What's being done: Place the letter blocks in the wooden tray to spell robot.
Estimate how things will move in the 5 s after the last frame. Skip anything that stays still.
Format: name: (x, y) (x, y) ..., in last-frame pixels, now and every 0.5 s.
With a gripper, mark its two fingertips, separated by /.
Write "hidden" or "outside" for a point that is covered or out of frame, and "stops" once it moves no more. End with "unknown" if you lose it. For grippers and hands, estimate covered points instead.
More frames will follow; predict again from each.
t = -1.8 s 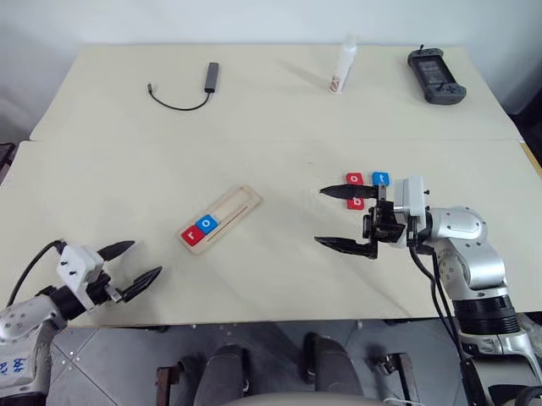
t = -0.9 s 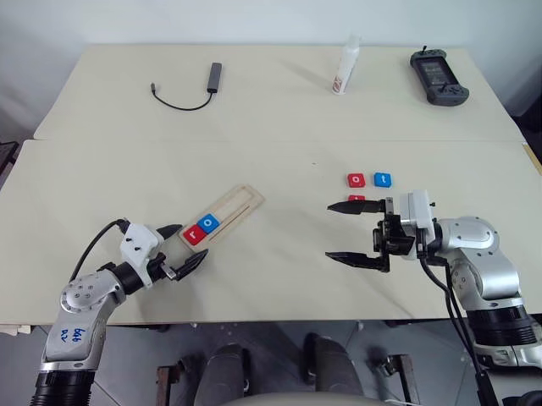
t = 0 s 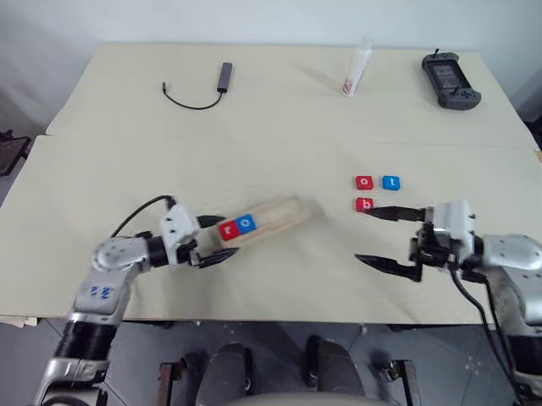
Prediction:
wooden tray: (263, 222) (308, 247) (314, 251) stops
red letter r block: (229, 230) (274, 242) stops
blue letter o block: (246, 223) (292, 242) stops
red letter b block: (364, 205) (362, 204) (361, 204) (361, 203) (360, 203) (357, 202) (355, 200) (386, 207) (388, 259) stops
red letter o block: (364, 183) (361, 182) (360, 182) (360, 181) stops
blue letter t block: (390, 183) (388, 181) (387, 181) (386, 180) stops
left gripper: (226, 217)/(240, 249) (273, 228)/(276, 263) (267, 229)/(272, 266) (250, 228)/(259, 266) (234, 228)/(246, 266) (234, 223)/(247, 261) (239, 222)/(252, 261) (258, 222)/(269, 264) (270, 225)/(276, 268) (266, 222)/(274, 265) (261, 223)/(272, 266)
right gripper: (362, 211)/(354, 255) (421, 245)/(402, 285) (424, 228)/(400, 262) (417, 200)/(390, 227) (410, 173)/(380, 192) (381, 188)/(353, 200) (362, 196)/(346, 201) (392, 206)/(378, 211) (393, 256)/(377, 261) (412, 239)/(387, 268) (398, 241)/(393, 264)

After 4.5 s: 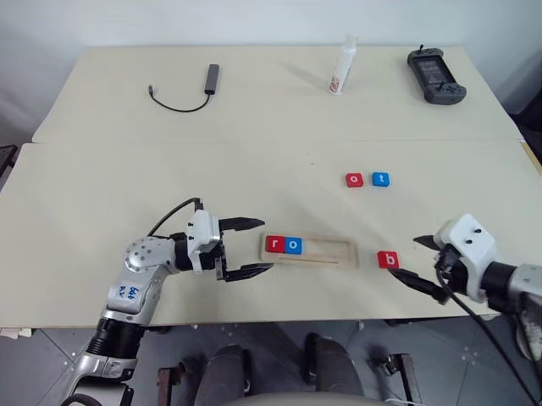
red letter b block: (388, 260) (387, 255) (380, 251) (379, 250) (357, 244) (329, 238) (311, 246) (310, 248) (312, 247) (316, 247) (320, 247)
left gripper: (266, 222)/(274, 265) (261, 223)/(272, 266) stops
right gripper: (412, 239)/(387, 268) (398, 241)/(393, 264) (391, 249)/(391, 262) (378, 234)/(381, 262) (355, 229)/(358, 256) (330, 228)/(332, 248) (314, 234)/(314, 257) (314, 230)/(315, 261) (304, 248)/(303, 253) (321, 247)/(320, 252) (337, 247)/(337, 250)

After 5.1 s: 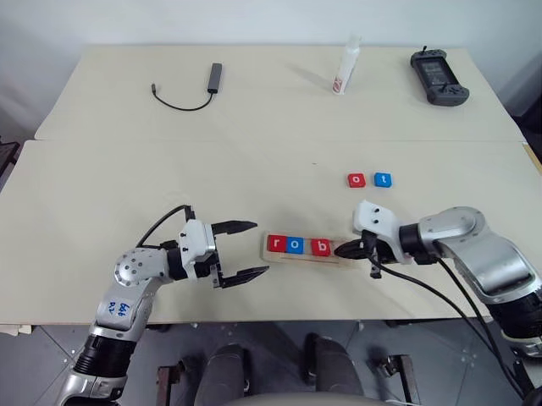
red letter b block: (320, 247) (319, 248) (318, 249) (312, 247) stops
left gripper: (258, 224)/(270, 267) (257, 224)/(268, 266) (255, 223)/(266, 265) (246, 218)/(259, 256) (245, 216)/(258, 254) (247, 215)/(261, 253) (249, 214)/(263, 252) (251, 212)/(266, 252) (254, 211)/(269, 252) stops
right gripper: (335, 250)/(335, 253) (360, 239)/(355, 249) (384, 228)/(375, 245) (426, 214)/(400, 234) (418, 192)/(388, 213) (394, 185)/(368, 200) (370, 178)/(348, 188) (356, 176)/(339, 184) (358, 189)/(344, 195) (375, 223)/(361, 224) (360, 187)/(334, 192)

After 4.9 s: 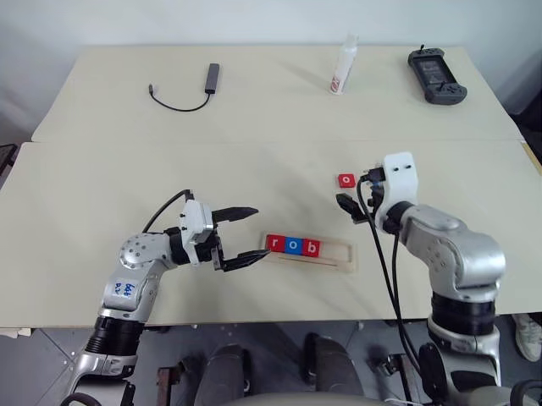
red letter o block: (346, 180) (341, 179) (361, 180) (385, 205) (389, 242) (383, 251) (375, 251) (357, 250) (340, 250) (332, 251) (331, 251)
left gripper: (259, 210)/(271, 250) (250, 209)/(265, 248) (254, 208)/(269, 248) (260, 210)/(273, 251) (264, 213)/(273, 256) (259, 216)/(269, 257) (250, 216)/(262, 256) (246, 218)/(260, 257) stops
right gripper: (362, 190)/(336, 195) (349, 175)/(326, 179) (364, 176)/(344, 180) (385, 200)/(368, 203) (404, 223)/(379, 227) (403, 226)/(385, 248) (383, 234)/(376, 264) (359, 236)/(354, 261) (334, 237)/(332, 258) (326, 232)/(324, 264) (345, 247)/(342, 260)

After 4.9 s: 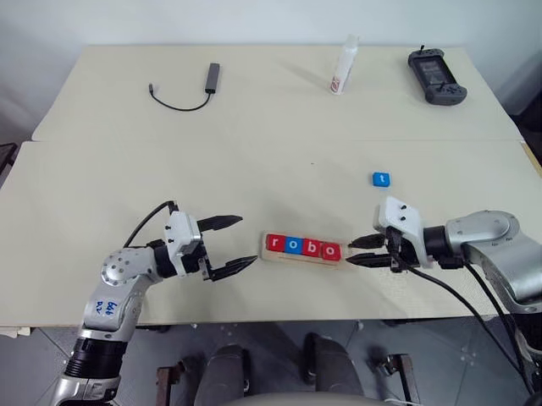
red letter r block: (275, 243) (277, 243) (273, 242) (269, 240) (268, 241) (268, 244) (271, 244) (267, 244) stops
blue letter o block: (293, 245) (295, 245) (290, 244) (286, 243) (285, 243) (285, 245) (289, 245) (284, 245) stops
red letter b block: (311, 248) (313, 248) (308, 247) (303, 246) (302, 245) (302, 245) (306, 246) (301, 245) stops
red letter o block: (331, 251) (332, 250) (326, 249) (320, 248) (318, 247) (319, 246) (323, 247) (318, 245) stops
blue letter t block: (381, 179) (383, 180) (383, 180) (383, 180) (383, 180) (383, 180) (388, 182) (382, 180) (380, 188) (382, 208) (384, 229)
left gripper: (243, 218)/(258, 256) (245, 218)/(259, 256) (244, 217)/(259, 255) (243, 216)/(258, 254) (244, 214)/(259, 252) (245, 212)/(260, 251) (237, 217)/(251, 255) (237, 221)/(248, 260) (243, 219)/(253, 259) (249, 214)/(260, 254) (255, 208)/(266, 249)
right gripper: (347, 245)/(345, 260) (335, 256)/(333, 260) (331, 254)/(331, 257) (328, 252)/(328, 255) (329, 247)/(329, 249) (331, 242)/(331, 245) (395, 221)/(380, 233) (434, 213)/(405, 228) (430, 196)/(398, 211) (415, 213)/(389, 224) (399, 230)/(380, 237)

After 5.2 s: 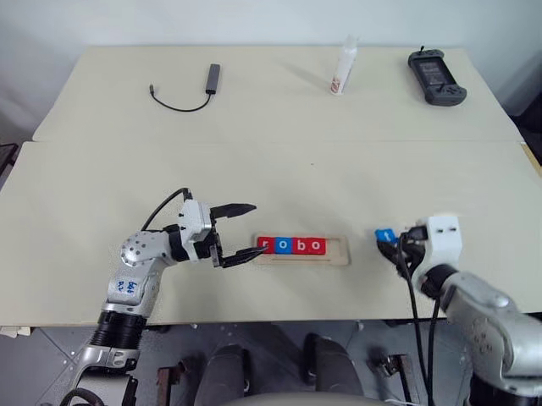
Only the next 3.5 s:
blue letter t block: (385, 237) (380, 244) (380, 244) (376, 244) (360, 244) (344, 244) (337, 244) (336, 244)
left gripper: (257, 206)/(268, 247) (255, 207)/(268, 248) (251, 210)/(264, 250) (248, 213)/(262, 254) (250, 216)/(262, 257) stops
right gripper: (393, 237)/(377, 242) (386, 240)/(374, 250) (382, 237)/(376, 252) (377, 234)/(375, 253) (367, 228)/(364, 252) (356, 222)/(353, 251) (350, 232)/(348, 251) (341, 243)/(341, 249)

